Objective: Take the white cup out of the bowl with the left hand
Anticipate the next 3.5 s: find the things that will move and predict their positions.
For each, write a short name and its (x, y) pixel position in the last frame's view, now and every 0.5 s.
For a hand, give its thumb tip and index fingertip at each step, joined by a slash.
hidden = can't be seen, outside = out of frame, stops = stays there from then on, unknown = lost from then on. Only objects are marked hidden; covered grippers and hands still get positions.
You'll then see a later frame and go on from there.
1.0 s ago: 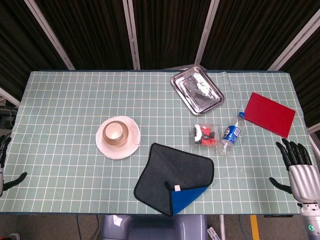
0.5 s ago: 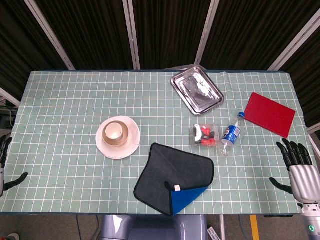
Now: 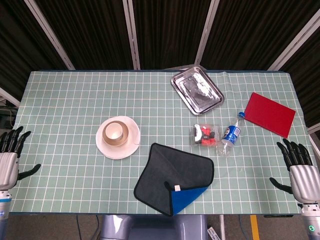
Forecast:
white cup: (114, 131) (114, 131) (114, 131) (117, 130) (107, 127) (80, 118) (73, 127) (76, 133)
left hand: (40, 165)/(30, 132) (82, 145)/(82, 128) (102, 140)/(104, 130) (113, 137)/(114, 133) (101, 133)/(103, 130) (74, 126)/(76, 124) (68, 134)/(69, 130) (71, 144)/(73, 133)
right hand: (270, 179)/(278, 143) (273, 177)/(282, 141) (276, 176)/(287, 139) (277, 175)/(290, 139) (276, 175)/(289, 138) (274, 176)/(287, 139) stops

